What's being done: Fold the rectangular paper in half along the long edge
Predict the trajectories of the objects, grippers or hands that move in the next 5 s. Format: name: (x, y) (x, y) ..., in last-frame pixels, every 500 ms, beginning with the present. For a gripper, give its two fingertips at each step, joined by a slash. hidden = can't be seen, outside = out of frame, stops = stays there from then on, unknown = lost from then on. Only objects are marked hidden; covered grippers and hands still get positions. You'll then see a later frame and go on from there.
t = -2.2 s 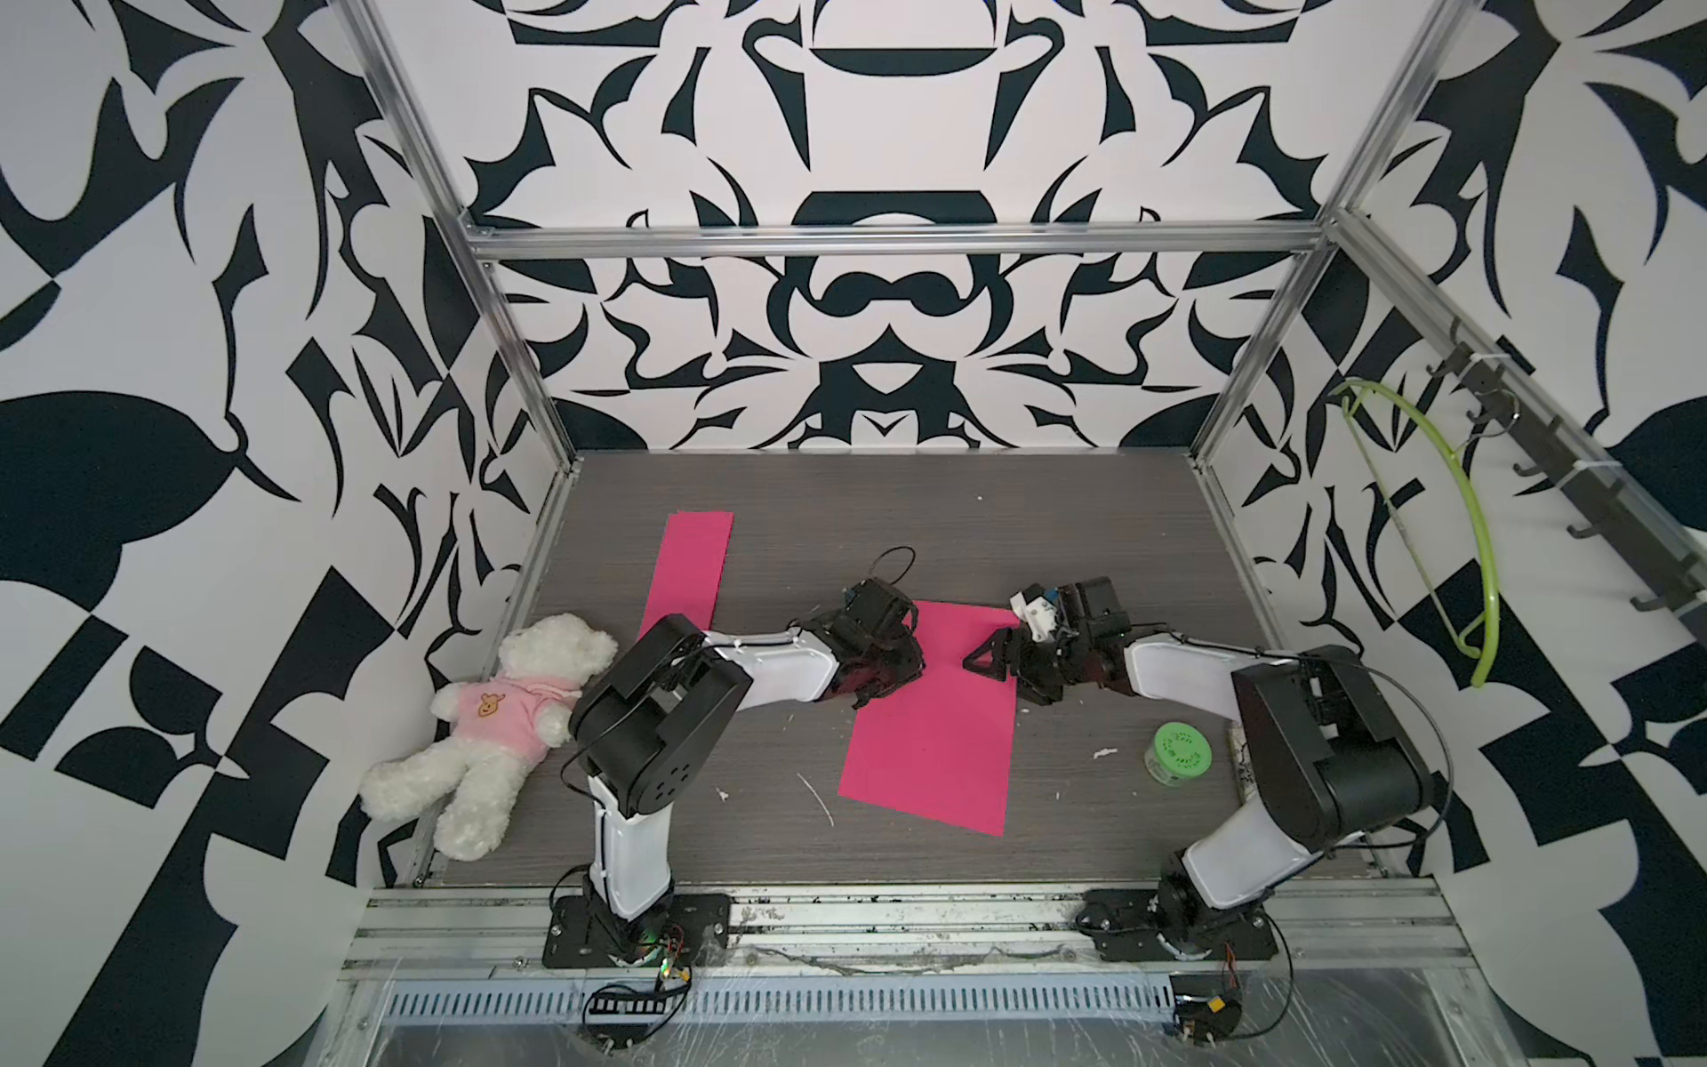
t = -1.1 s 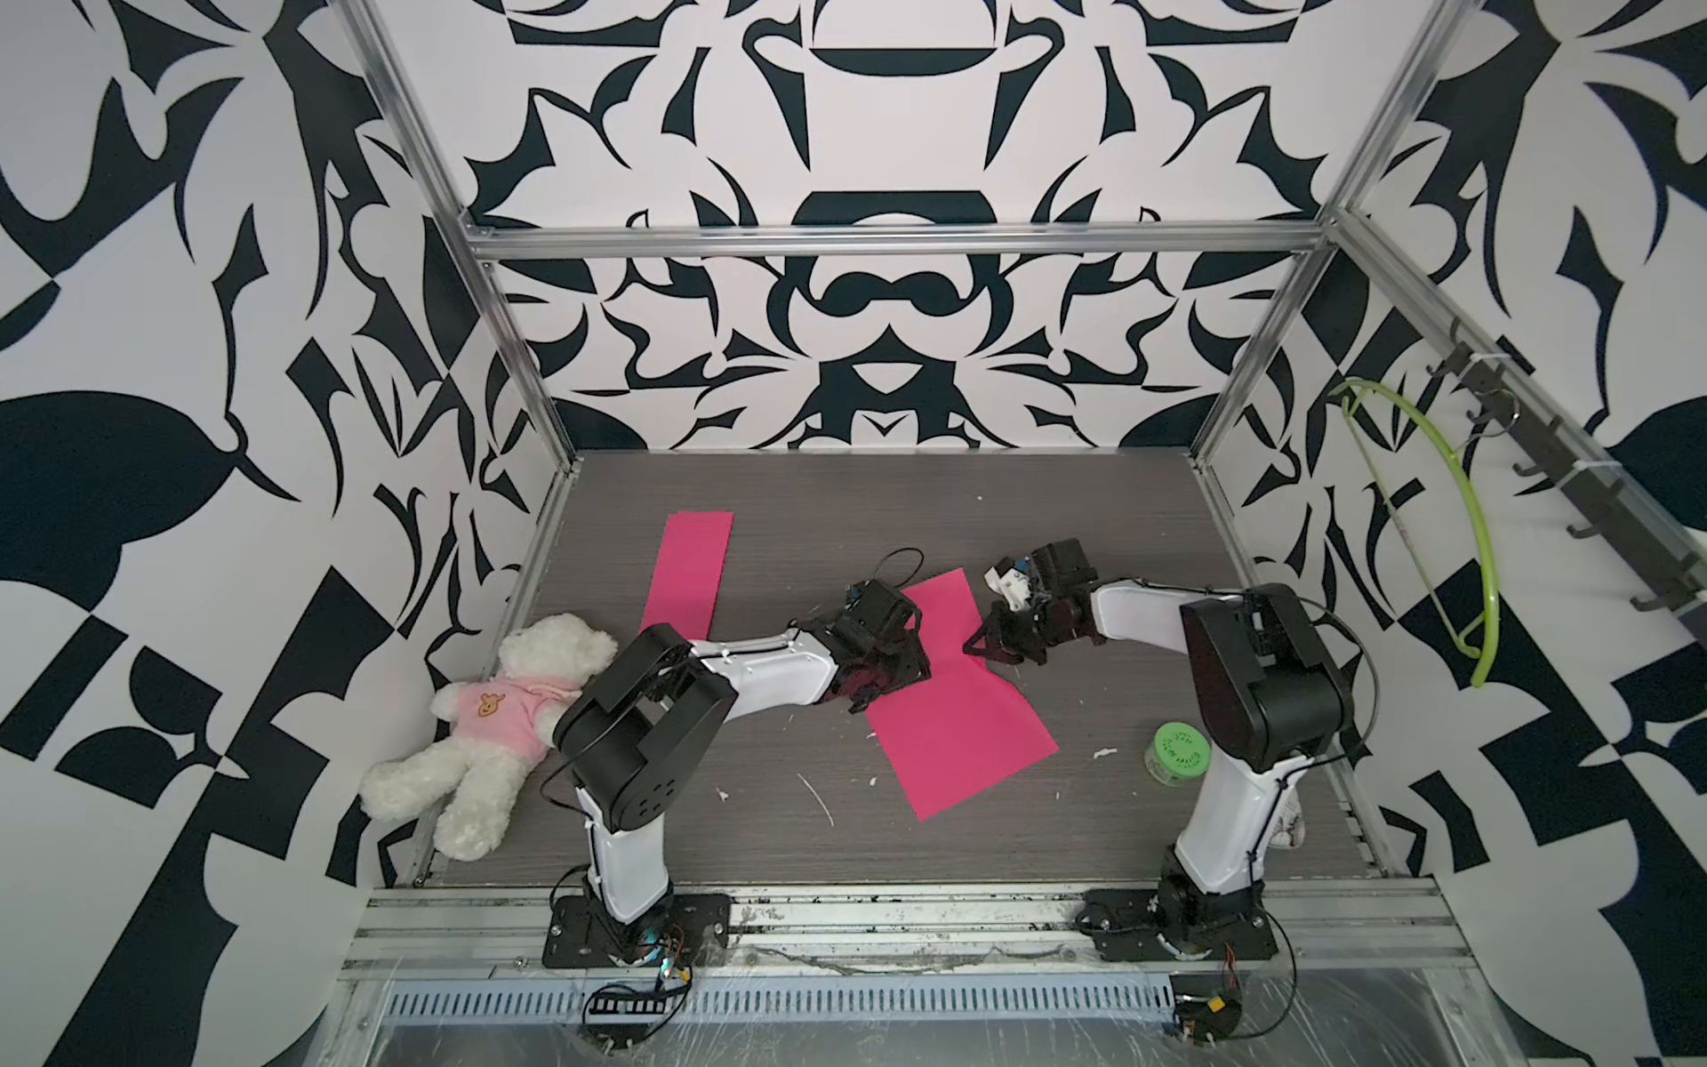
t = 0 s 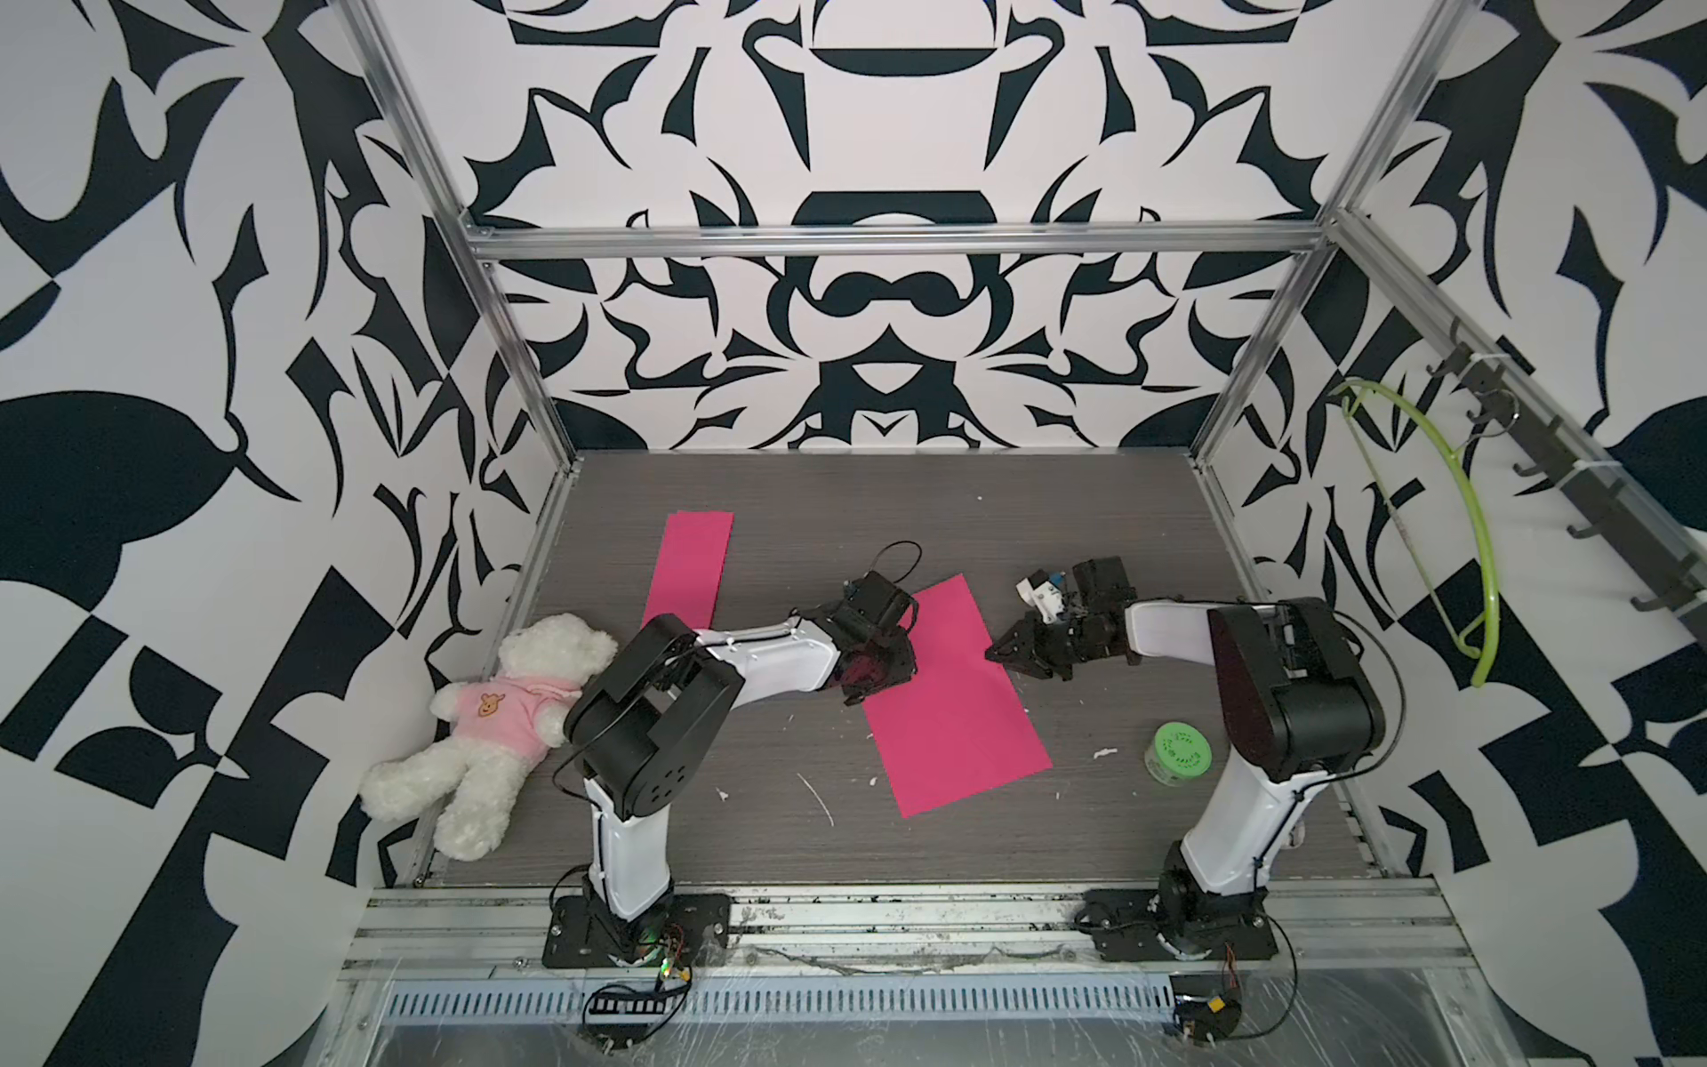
robot's left gripper: (894, 679)/(909, 674) (894, 679)/(909, 674) (878, 680)/(920, 665) (857, 702)/(881, 691) (877, 697)/(886, 693) stops
robot's right gripper: (988, 655)/(993, 658) (993, 658)/(993, 658) (998, 660)/(998, 660) (1008, 656)/(1008, 656) (1009, 657)/(1009, 657) (1009, 648)/(1009, 648) (956, 652)/(956, 652) (908, 675)/(908, 675) stops

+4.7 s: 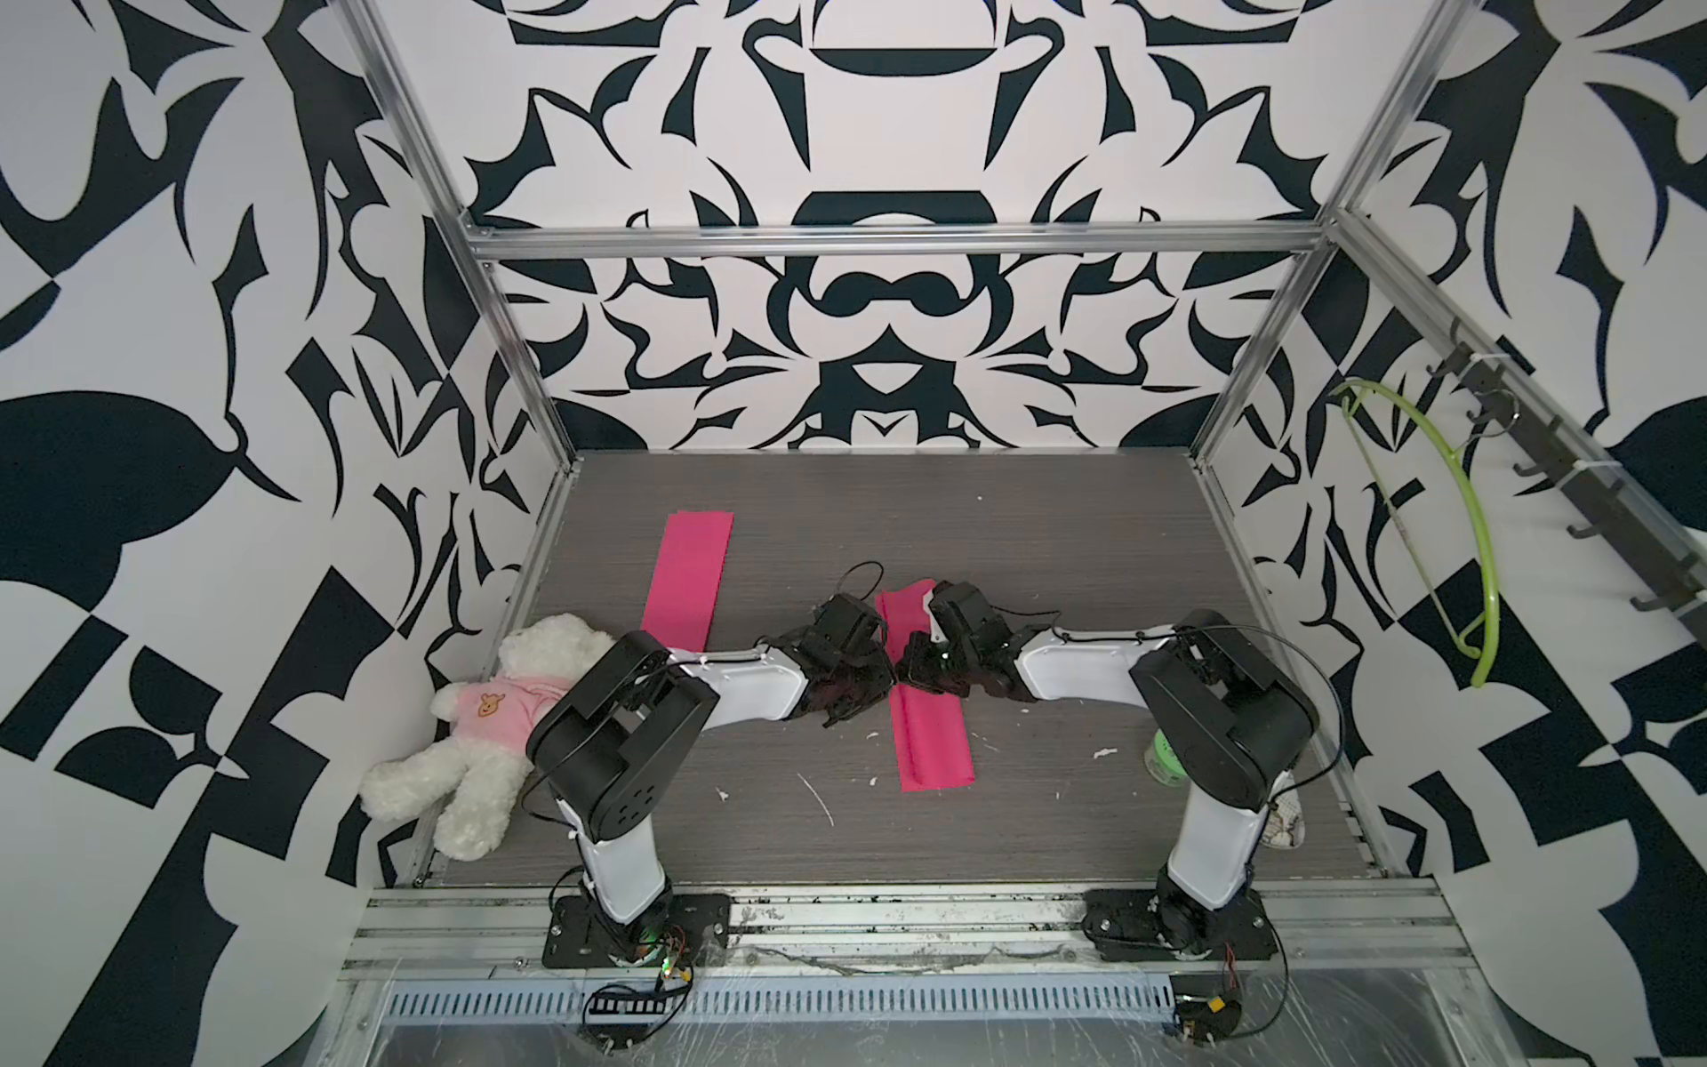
robot's left gripper: (892, 692)/(892, 692) (884, 696)/(884, 696) (858, 699)/(862, 697) (861, 699)/(862, 698) (865, 696)/(866, 695) (864, 695)/(865, 694) (875, 670)/(876, 670) (896, 663)/(897, 663) stops
robot's right gripper: (897, 670)/(897, 670) (894, 668)/(899, 670) (887, 665)/(898, 669) (888, 675)/(891, 676) (887, 681)/(889, 682) (888, 683)/(890, 684) (888, 683)/(889, 683) (887, 682)/(888, 682) (887, 681)/(888, 682) (905, 678)/(911, 681) (942, 673)/(949, 677)

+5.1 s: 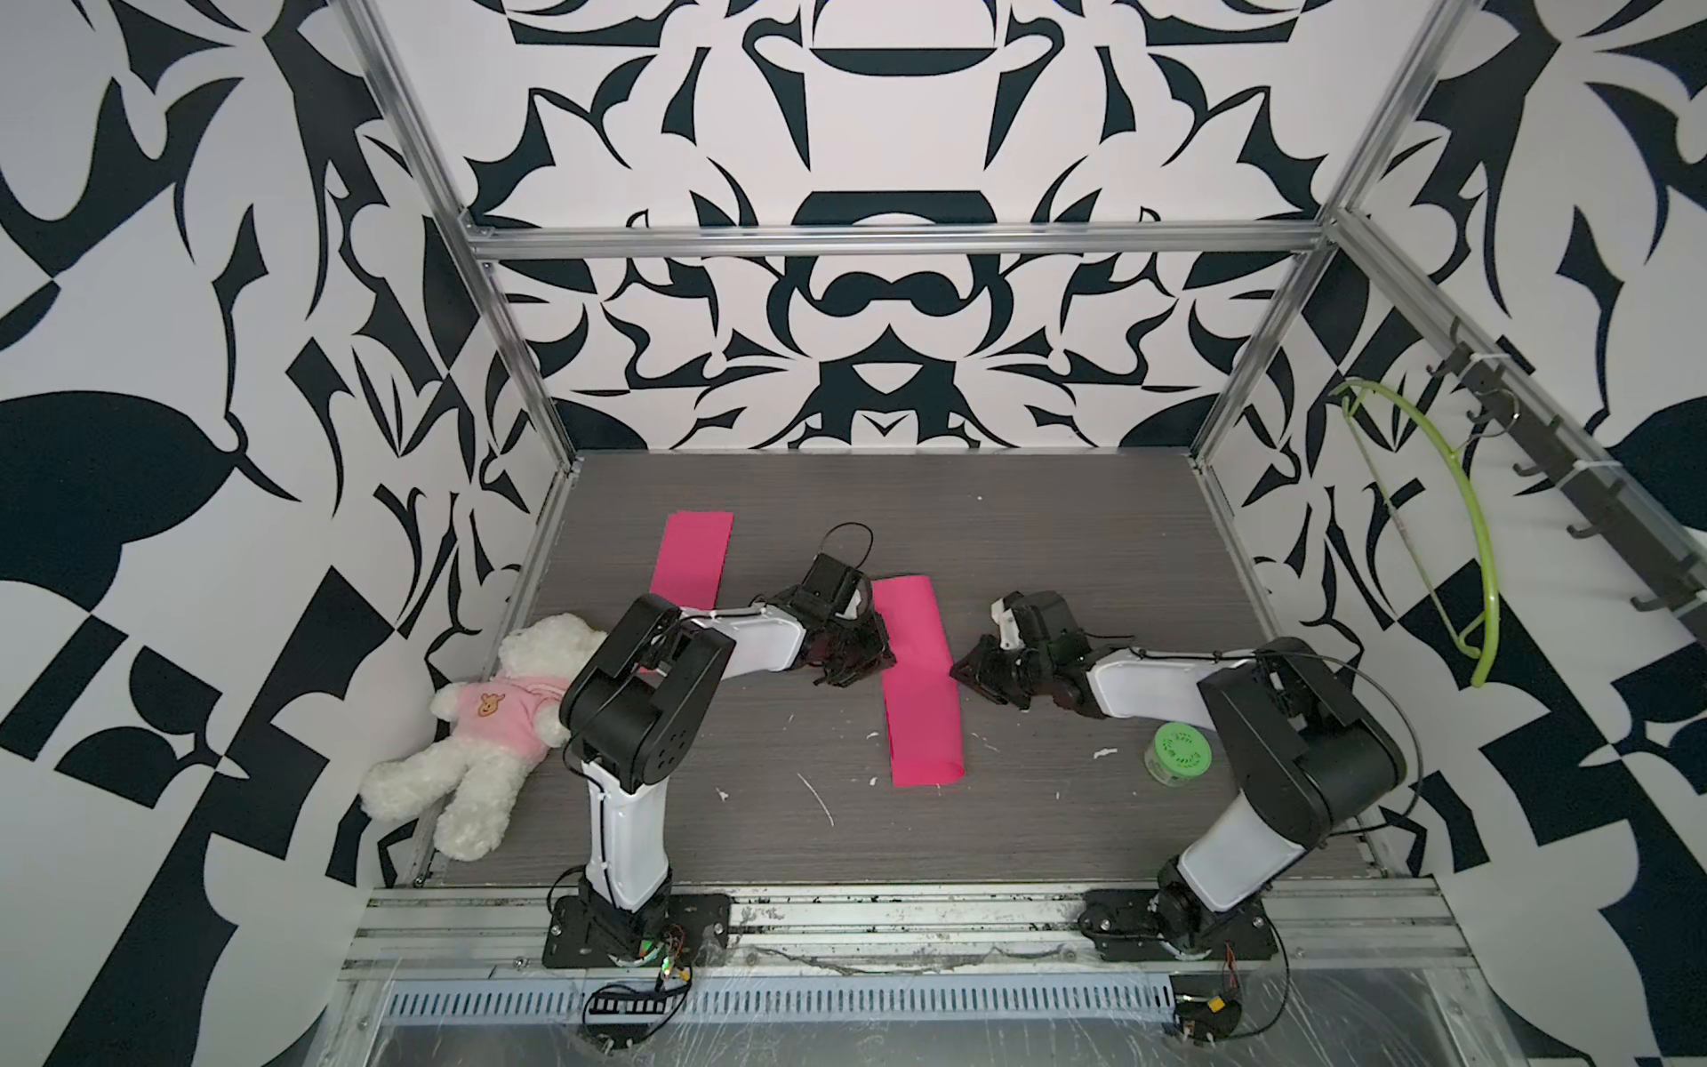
pink paper sheet: (918, 680) (918, 680) (916, 680) (915, 680) (916, 679) (918, 672) (918, 632) (918, 597) stops
robot's left gripper: (894, 667)/(894, 667) (895, 667)/(895, 667) (895, 667)/(895, 667) (895, 667)/(895, 667) (893, 668)/(896, 666) (850, 672)/(895, 642) (872, 616)/(902, 596) (889, 597)/(908, 582) (910, 591)/(913, 585) stops
robot's right gripper: (953, 671)/(959, 675) (939, 664)/(958, 679) (925, 667)/(938, 682) (917, 677)/(921, 681) (920, 681)/(920, 681) (922, 670)/(922, 670) (920, 629)/(920, 629) (920, 596)/(920, 596) stops

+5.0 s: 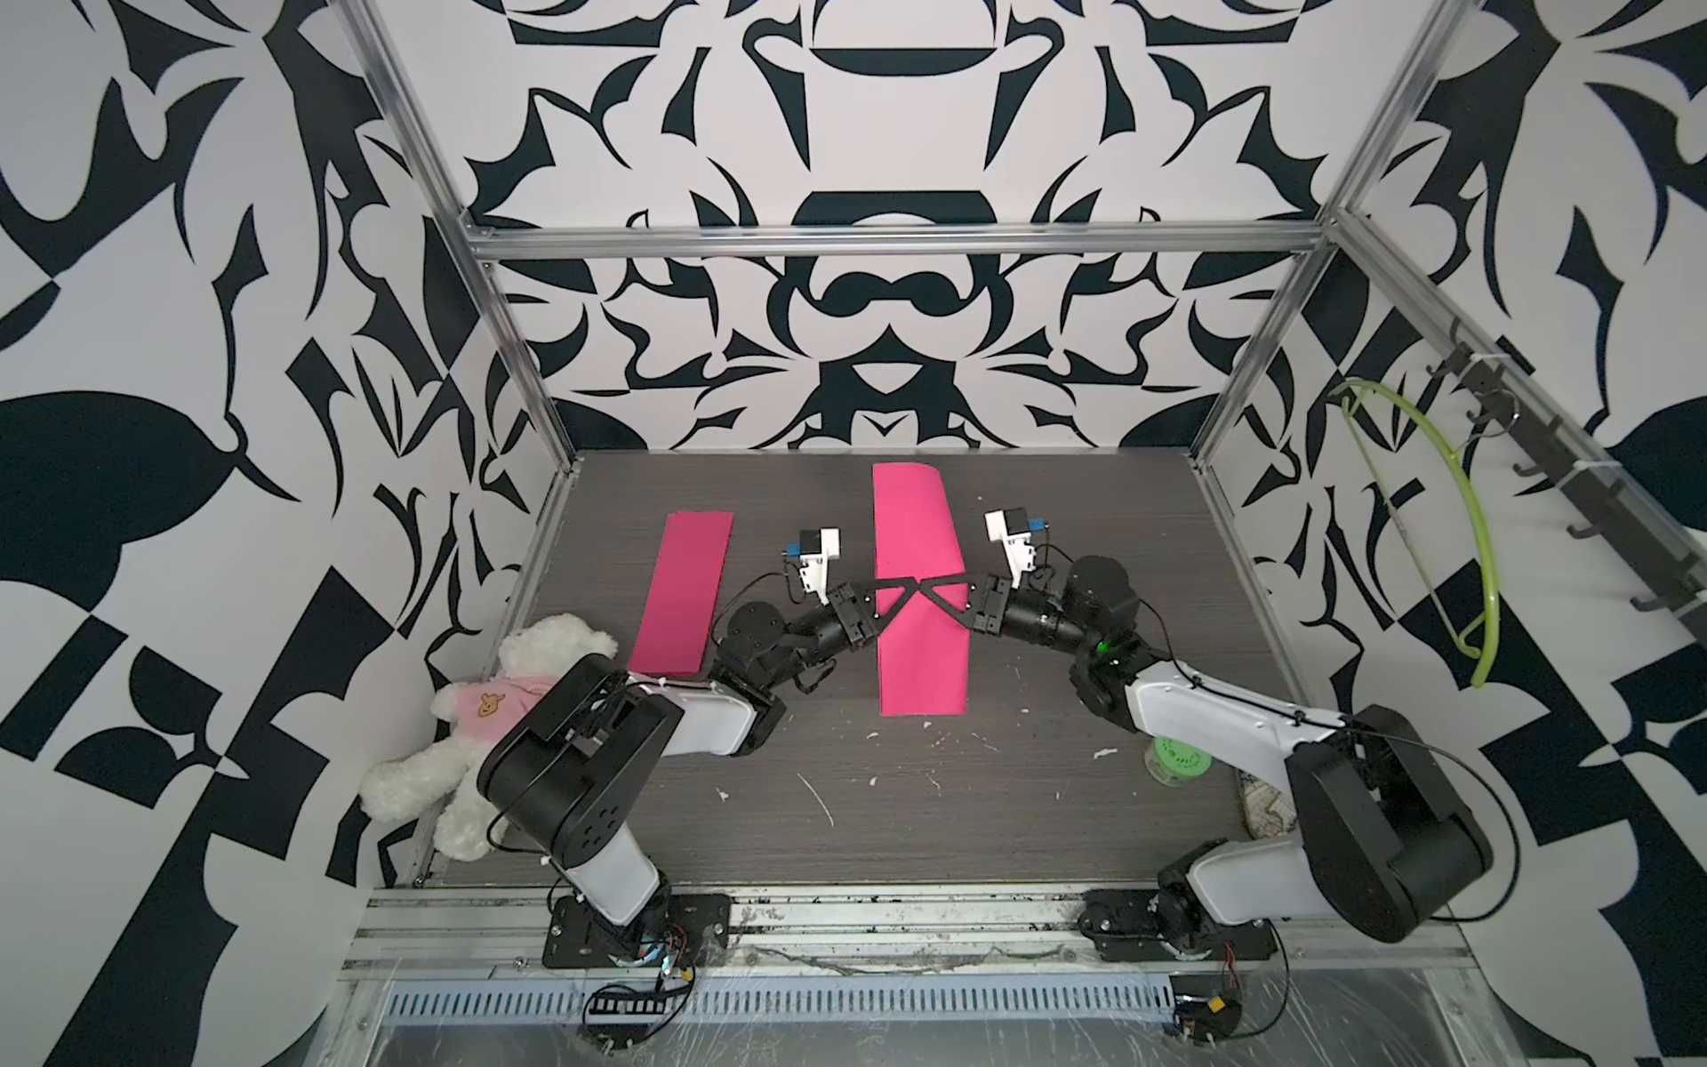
pink paper sheet: (920, 590) (920, 586) (916, 583) (915, 582) (914, 582) (913, 585) (912, 587) (912, 587) (912, 578) (908, 557) (903, 534)
robot's left gripper: (919, 589)/(919, 589) (917, 587)/(917, 587) (915, 586)/(915, 586) (915, 586)/(915, 586) (915, 587)/(915, 587) (914, 587)/(914, 587) (912, 593)/(912, 593) (913, 593)/(913, 593) (912, 589)/(912, 589) (904, 537)/(904, 537) (904, 535)/(904, 535)
robot's right gripper: (922, 590)/(922, 590) (930, 580)/(930, 580) (940, 561)/(942, 564) (938, 532)/(938, 533) (935, 499)/(936, 501) (933, 470)/(936, 475) (936, 464)/(941, 472) (939, 463)/(940, 465) (939, 486)/(946, 497) (940, 546)/(945, 552) (941, 552)/(947, 558)

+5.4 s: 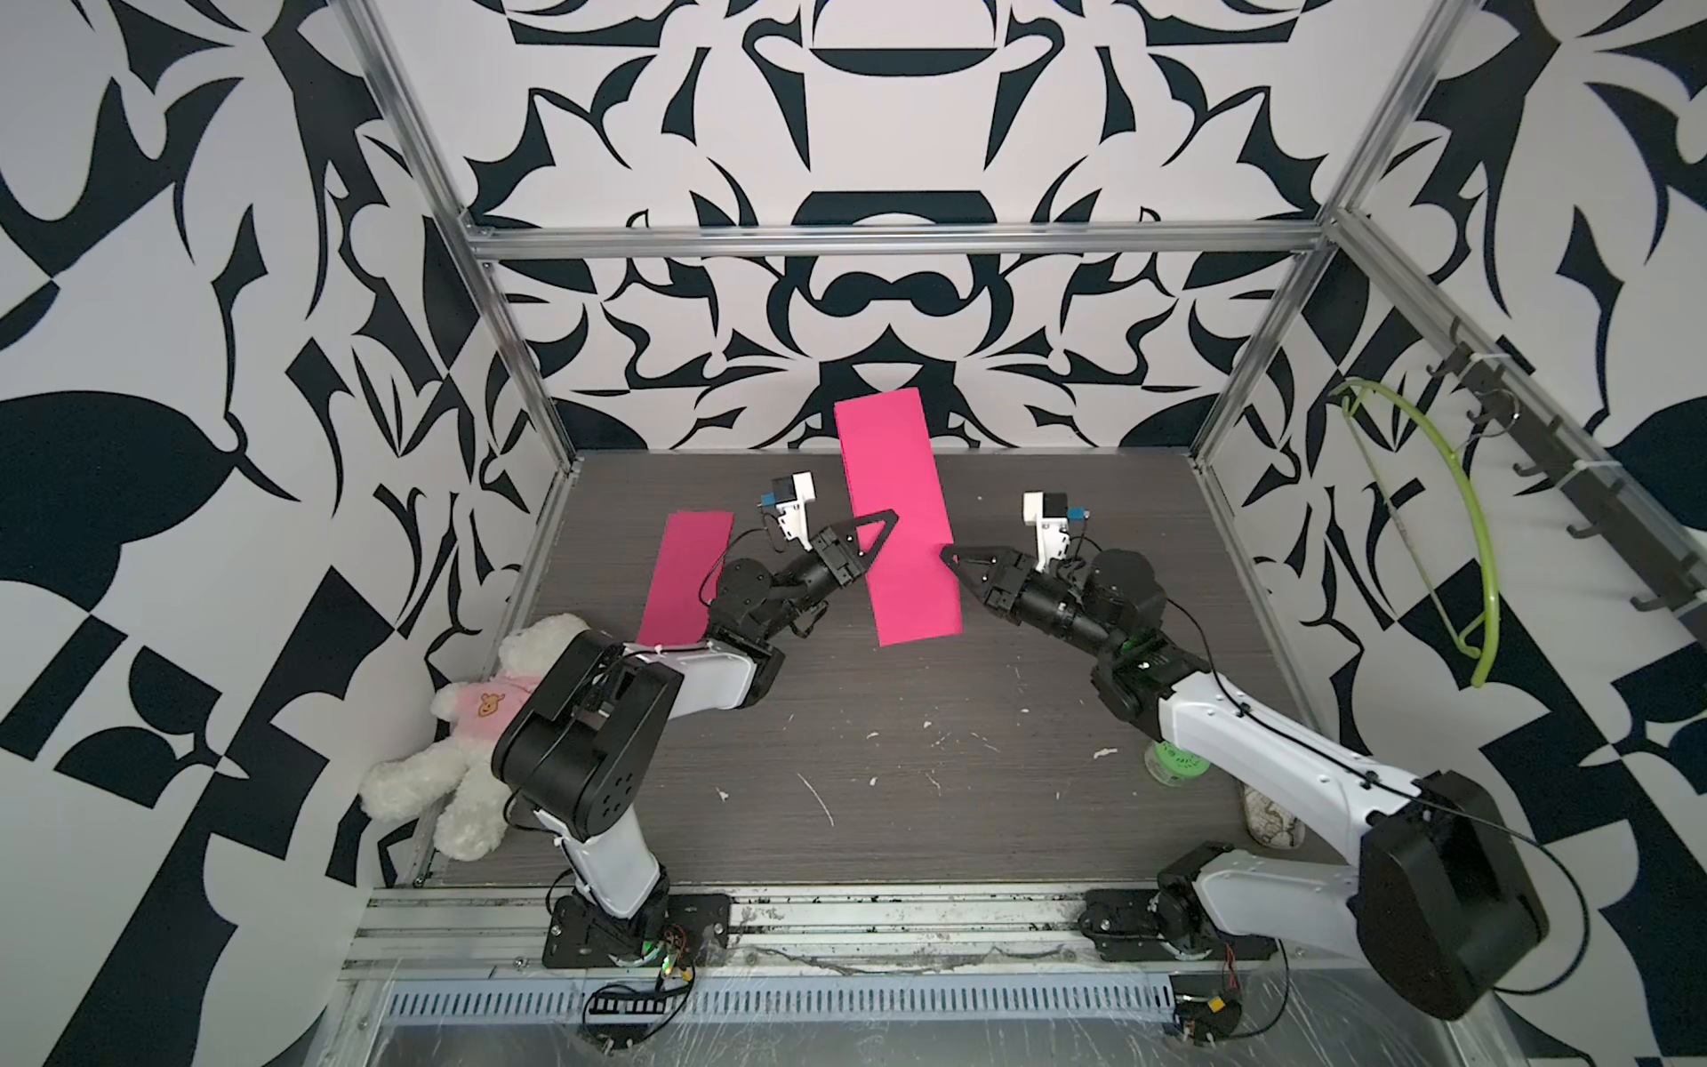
pink paper sheet: (899, 515) (888, 500) (877, 486) (870, 477) (870, 491) (888, 547) (880, 614) (878, 635) (870, 637) (874, 643) (895, 662)
robot's left gripper: (896, 522)/(896, 522) (886, 513)/(886, 513) (874, 489)/(874, 489) (867, 486)/(867, 486) (864, 484)/(864, 484) (893, 544)/(893, 544) (893, 606)/(893, 606) (852, 625)/(889, 615) (814, 635)/(873, 622) (807, 700)/(868, 680) (820, 697)/(879, 677)
robot's right gripper: (943, 556)/(947, 561) (942, 562)/(947, 567) (940, 570)/(940, 570) (936, 571)/(938, 573) (935, 575)/(945, 583) (955, 580)/(987, 582) (952, 604)/(998, 601) (950, 611)/(997, 608) (915, 592)/(939, 589) (887, 579)/(891, 578) (934, 611)/(937, 611)

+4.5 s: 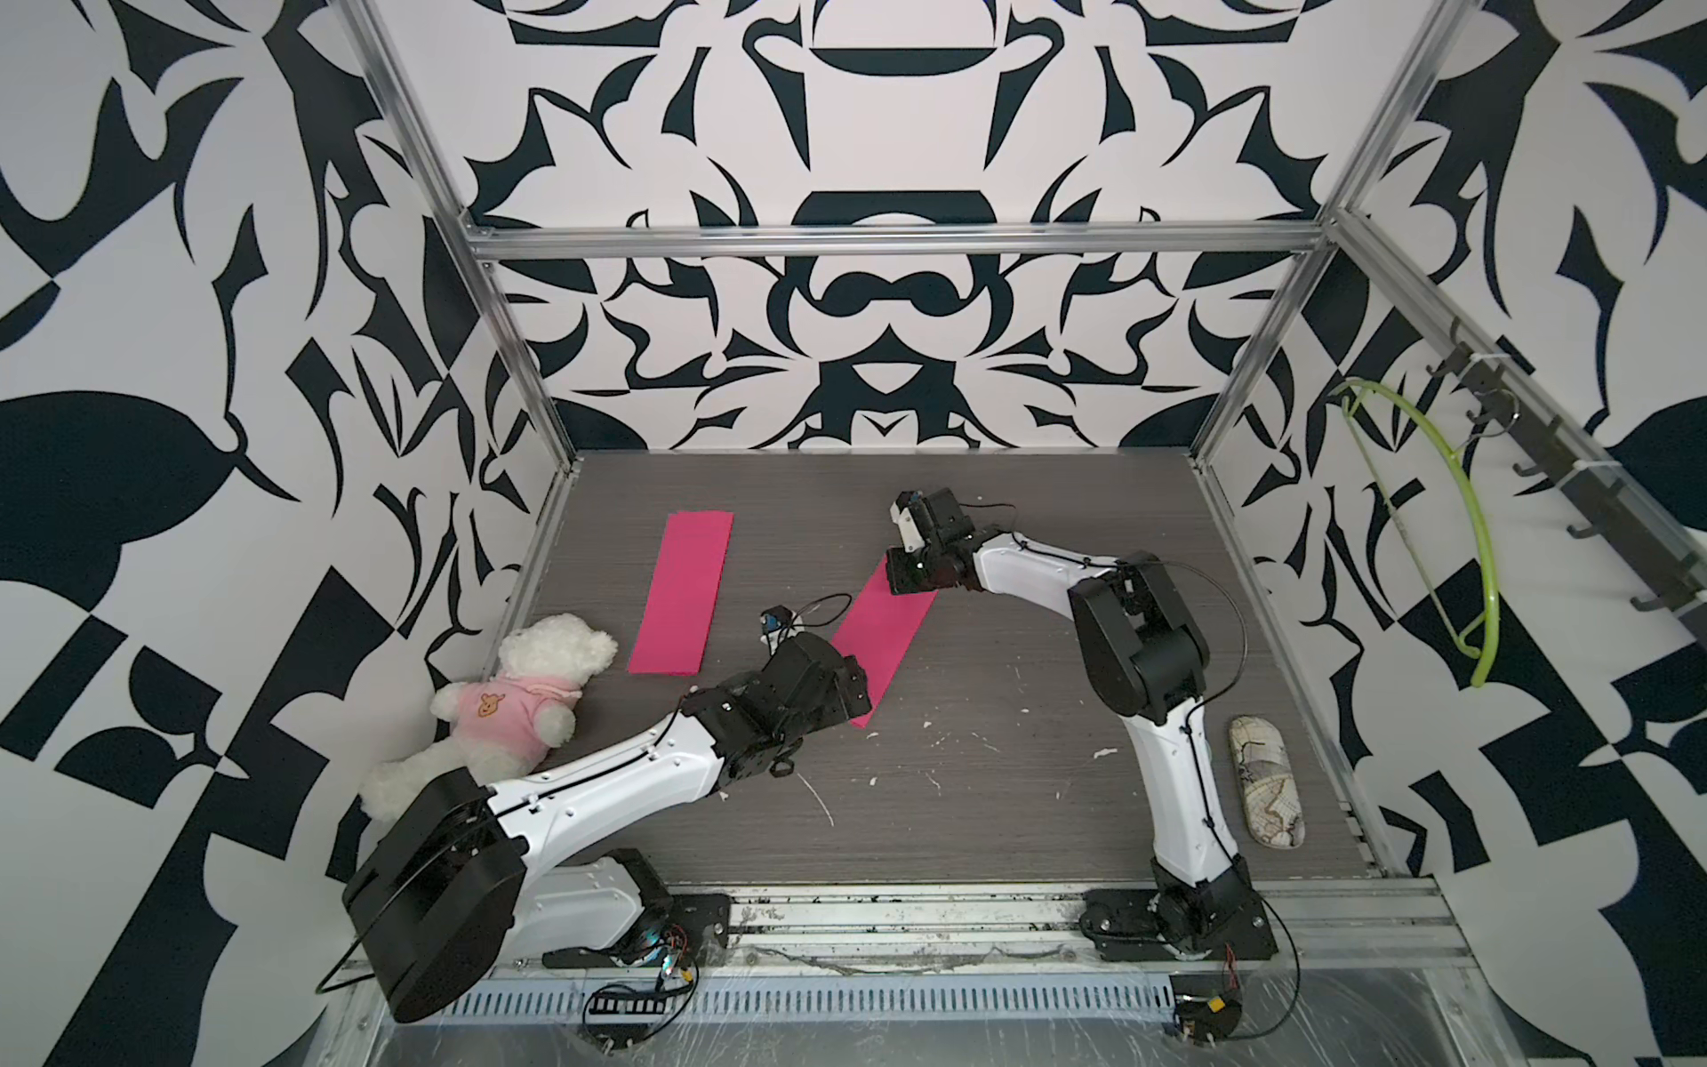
pink paper sheet: (875, 643) (896, 663) (916, 676) stops
robot's left gripper: (807, 700)/(868, 680) (822, 698)/(882, 679) (877, 713)/(912, 702) (888, 720)/(896, 718) stops
robot's right gripper: (887, 578)/(891, 577) (939, 615)/(941, 615) (979, 640)/(983, 641) (930, 665)/(935, 664) (905, 722)/(905, 722) (922, 705)/(922, 705) (968, 685)/(968, 685) (1009, 659)/(1009, 659) (1038, 640)/(1038, 640) (962, 642)/(1011, 638) (955, 666)/(998, 660)

